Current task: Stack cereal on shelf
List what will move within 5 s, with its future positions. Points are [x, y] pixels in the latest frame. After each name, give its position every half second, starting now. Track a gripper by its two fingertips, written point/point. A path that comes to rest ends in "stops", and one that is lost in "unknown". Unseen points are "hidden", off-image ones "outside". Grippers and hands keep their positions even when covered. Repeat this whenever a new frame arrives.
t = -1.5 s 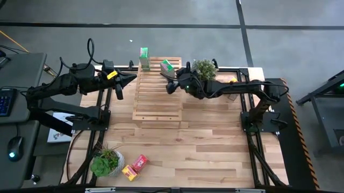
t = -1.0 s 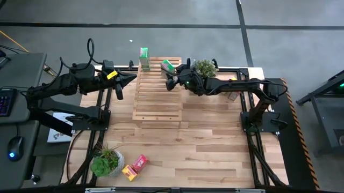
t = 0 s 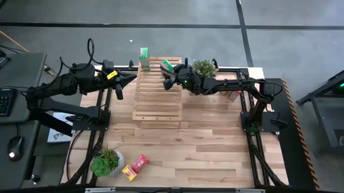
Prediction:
green cereal box: [167, 69] [167, 69] [167, 69] [164, 67] [159, 58] [156, 55] [159, 54] [157, 56] [157, 57] [156, 57] [154, 59]
robot's left gripper: [137, 76]/[137, 76] [137, 76]/[137, 76] [137, 76]/[137, 76] [135, 75]/[135, 75] [127, 72]/[127, 72] stops
robot's right gripper: [163, 74]/[172, 68] [164, 73]/[171, 69] [164, 73]/[170, 69] [162, 73]/[167, 69] [156, 62]/[163, 58] [153, 59]/[160, 56] [157, 55]/[164, 54] [155, 59]/[161, 58] [154, 58]/[161, 57] [153, 60]/[159, 59] [153, 61]/[159, 59]

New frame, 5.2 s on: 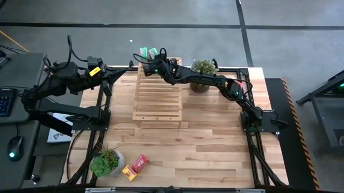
robot's right gripper: [152, 62]/[159, 60] [151, 63]/[159, 61] [152, 64]/[160, 61] [150, 69]/[158, 65] [157, 72]/[164, 66] [163, 79]/[163, 78] [157, 74]/[157, 74] [154, 66]/[154, 66] [154, 66]/[154, 66] [154, 64]/[154, 64] [154, 63]/[154, 63]

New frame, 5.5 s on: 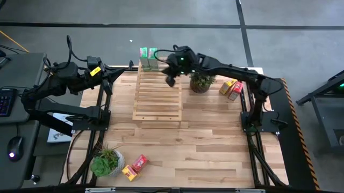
pink cereal box: [235, 91] [235, 91] [235, 91] [235, 91] [235, 91] [235, 91] [235, 91] [235, 91] [234, 91] [236, 90] [228, 87]
robot's right gripper: [162, 73]/[162, 73] [198, 85]/[199, 84] [224, 92]/[232, 91] [235, 87]/[244, 91] [234, 86]/[242, 90] [234, 85]/[242, 89] [233, 87]/[241, 90] [231, 89]/[239, 92] [231, 89]/[238, 92] [233, 91]/[239, 93] [236, 81]/[242, 81]

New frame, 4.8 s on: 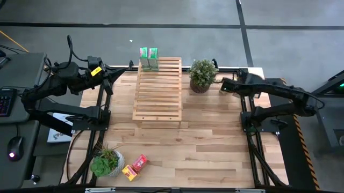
pink cereal box: [239, 88] [212, 84] [184, 80] [156, 76] [157, 75] [158, 74] [159, 74] [160, 75] [157, 75] [155, 75] [154, 75]
robot's left gripper: [126, 68]/[126, 68] [126, 68]/[126, 68] [126, 68]/[126, 68] [126, 68]/[126, 68] [126, 68]/[126, 68] [126, 68]/[126, 68] [126, 69]/[126, 69] [128, 69]/[128, 69] [132, 73]/[132, 73] [134, 77]/[134, 77] [137, 78]/[137, 78]
robot's right gripper: [238, 87]/[244, 89] [214, 70]/[219, 68] [171, 76]/[175, 71] [159, 78]/[163, 73] [160, 75]/[163, 70] [156, 74]/[161, 67] [158, 70]/[162, 63] [171, 79]/[175, 73] [170, 81]/[170, 80] [164, 78]/[164, 78] [162, 77]/[162, 77]

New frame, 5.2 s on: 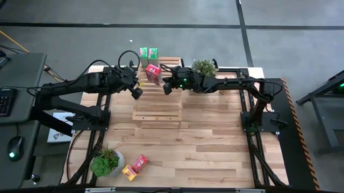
pink cereal box: [154, 75] [154, 75] [154, 75] [154, 75] [154, 75] [153, 75] [150, 74] [145, 72] stops
robot's left gripper: [138, 79]/[138, 79] [135, 86]/[135, 86] [135, 86]/[135, 86] [135, 86]/[135, 86] [135, 86]/[135, 86] [135, 86]/[135, 86] [134, 85]/[134, 85] [131, 80]/[131, 80] stops
robot's right gripper: [163, 79]/[163, 79] [165, 79]/[166, 78] [161, 78]/[167, 70] [158, 75]/[163, 67] [153, 79]/[159, 71] [151, 80]/[155, 73] [149, 78]/[154, 73] [143, 74]/[149, 71] [144, 75]/[149, 72] [143, 75]/[149, 72] [144, 74]/[152, 70]

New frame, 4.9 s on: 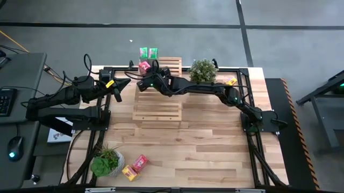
robot's left gripper: [131, 79]/[131, 79] [131, 79]/[131, 79] [131, 79]/[131, 79] [130, 79]/[130, 79] [137, 84]/[137, 84] [140, 79]/[140, 79] [141, 74]/[141, 74] [141, 74]/[141, 74] [141, 74]/[141, 74] [134, 92]/[134, 92] [136, 121]/[134, 127]
robot's right gripper: [143, 75]/[152, 70] [144, 76]/[152, 70] [146, 77]/[153, 69] [161, 88]/[162, 85] [156, 72]/[156, 72] [154, 75]/[154, 75] [151, 79]/[151, 79] [150, 79]/[150, 79] [149, 80]/[149, 80] [178, 78]/[178, 78] [190, 70]/[190, 70]

